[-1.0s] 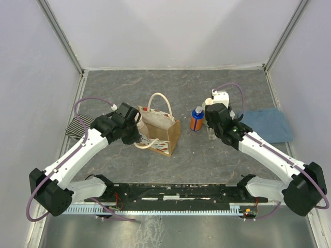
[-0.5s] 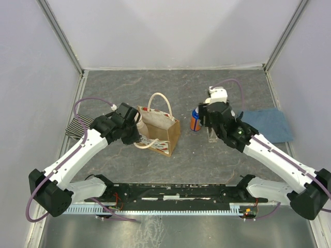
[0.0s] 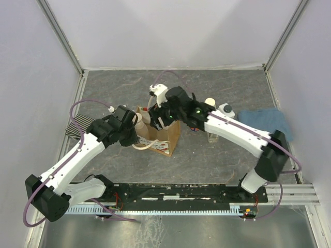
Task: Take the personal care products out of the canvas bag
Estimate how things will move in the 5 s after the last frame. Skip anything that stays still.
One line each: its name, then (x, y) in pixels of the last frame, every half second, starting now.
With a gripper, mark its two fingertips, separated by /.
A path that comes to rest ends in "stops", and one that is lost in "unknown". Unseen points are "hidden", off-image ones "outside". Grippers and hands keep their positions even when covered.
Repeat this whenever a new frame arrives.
beige bottle: (141, 127) (141, 127) hidden (147, 130) (154, 127) (155, 130) (155, 130) (150, 129) stops
robot's right gripper: (151, 124)/(160, 114) (139, 130)/(147, 122) (132, 131)/(139, 124) (141, 126)/(148, 119) (145, 102)/(151, 97) (146, 118)/(154, 111) (142, 120)/(152, 112) (149, 129)/(162, 117) (148, 130)/(161, 119) (142, 129)/(153, 119) (145, 126)/(153, 120)

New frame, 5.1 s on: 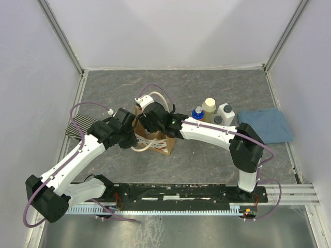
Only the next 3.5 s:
canvas bag with rope handles: (155, 131) (157, 131) (159, 129) (156, 123) (147, 119) (145, 119) (143, 120) (140, 121)
beige bottle: (152, 131) (160, 126) (170, 113) (191, 110) (200, 128) (200, 137) (196, 136) (197, 136)
robot's left gripper: (137, 144)/(137, 144) (137, 144)/(137, 144) (137, 144)/(137, 144) (131, 131)/(131, 131) (125, 128)/(125, 128) (126, 127)/(126, 127) (125, 128)/(125, 128) (123, 128)/(131, 123)
robot's right gripper: (146, 126)/(153, 120) (150, 119)/(158, 112) (161, 100)/(170, 94) (185, 96)/(196, 91) (194, 117)/(204, 113) (194, 127)/(204, 124) (191, 125)/(201, 123) (189, 117)/(207, 114)

